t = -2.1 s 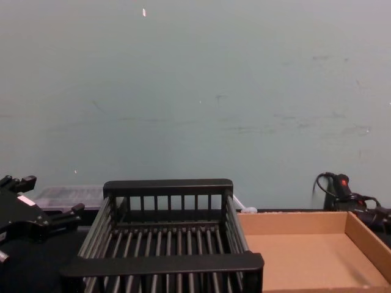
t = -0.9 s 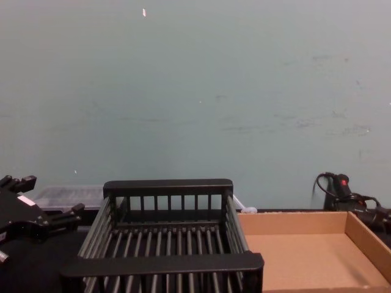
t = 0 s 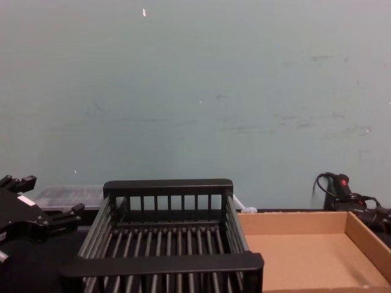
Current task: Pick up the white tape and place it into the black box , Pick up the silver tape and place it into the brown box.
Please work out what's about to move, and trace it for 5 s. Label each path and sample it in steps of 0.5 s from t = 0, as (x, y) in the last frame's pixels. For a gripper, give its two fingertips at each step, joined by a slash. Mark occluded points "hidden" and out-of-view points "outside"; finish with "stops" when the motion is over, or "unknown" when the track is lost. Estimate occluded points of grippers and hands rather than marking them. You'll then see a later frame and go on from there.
robot's right gripper: (379, 206)/outside (379, 206)/outside (379, 206)/outside (379, 207)/outside (386, 212)/outside outside outside outside outside outside outside

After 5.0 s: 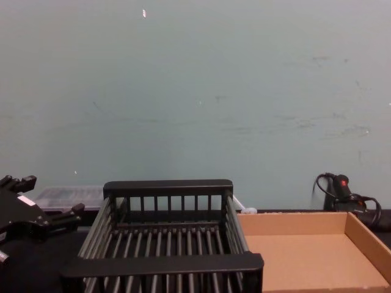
silver tape roll: hidden hidden hidden hidden hidden hidden (388, 250) (374, 244) (358, 240) (340, 233) (331, 231)
robot's right gripper: outside outside outside outside outside outside outside (388, 222)/outside (366, 217)/(372, 216) (347, 212)/(353, 210) (337, 209)/(343, 207)

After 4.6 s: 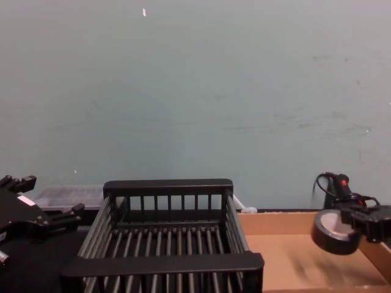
silver tape roll: (337, 232) (330, 230) (327, 245) (327, 263) stops
robot's right gripper: (345, 211)/(351, 209) (334, 209)/(340, 207) (333, 209)/(343, 206) (323, 211)/(350, 204) (318, 213)/(356, 202) (317, 209)/(355, 198) (319, 210)/(357, 197) (332, 227)/(367, 209) (323, 269)/(357, 249) outside/(343, 277) outside/(323, 289)

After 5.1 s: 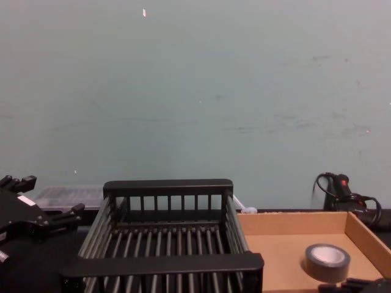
robot's right gripper: outside/(321, 291) outside outside outside outside outside outside outside outside outside outside

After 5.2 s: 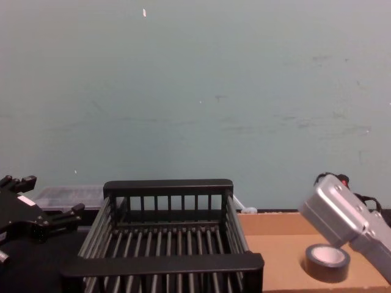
white tape roll: hidden hidden hidden hidden hidden (256, 253) (253, 234) (244, 211) (216, 198) (193, 198) (182, 199)
robot's right gripper: outside outside outside outside (245, 266)/(250, 261) (264, 226)/(268, 222) (272, 196)/(277, 193) (260, 184)/(264, 182) (233, 171)/(237, 169) (209, 173)/(213, 171) (195, 175)/(199, 172)

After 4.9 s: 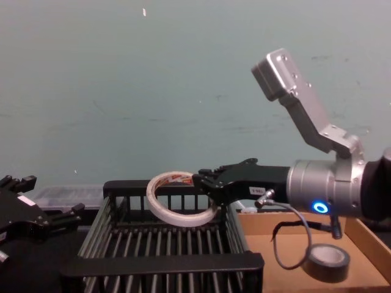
white tape roll: (183, 199) (177, 198) (179, 244) (178, 256) stops
robot's right gripper: (197, 174)/(201, 172) (192, 174)/(196, 172) (191, 175)/(197, 171) (181, 180)/(203, 167) (176, 184)/(209, 164) (181, 177)/(214, 158) (202, 162)/(238, 143) (237, 157)/(276, 141) (266, 166)/(308, 151) (280, 185)/(325, 171) (290, 201)/(336, 185)

